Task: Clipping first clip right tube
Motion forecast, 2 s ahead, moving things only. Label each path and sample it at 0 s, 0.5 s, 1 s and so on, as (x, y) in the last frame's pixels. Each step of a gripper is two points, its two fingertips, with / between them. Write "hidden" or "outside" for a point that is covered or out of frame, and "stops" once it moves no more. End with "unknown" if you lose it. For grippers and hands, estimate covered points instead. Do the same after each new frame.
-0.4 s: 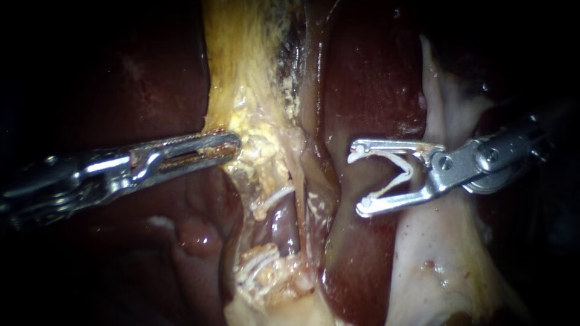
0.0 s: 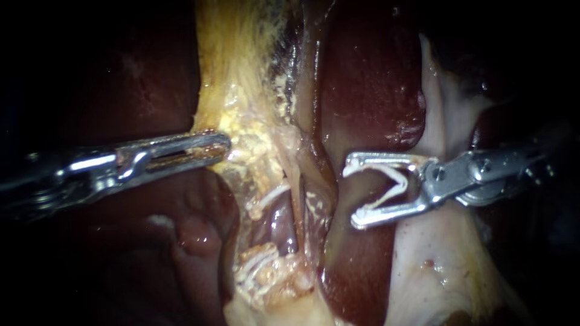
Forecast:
white surgical clip: (380, 186) (330, 239) (307, 246) (298, 259) (292, 266)
yellowish gallbladder: (250, 90) (236, 91) stops
left gripper: (228, 139)/(227, 151) (200, 143)/(198, 157) (198, 146)/(196, 161) stops
right gripper: (346, 160)/(353, 223) (300, 220)/(311, 270) (278, 228)/(292, 276) (268, 247)/(288, 293) (261, 260)/(283, 301)

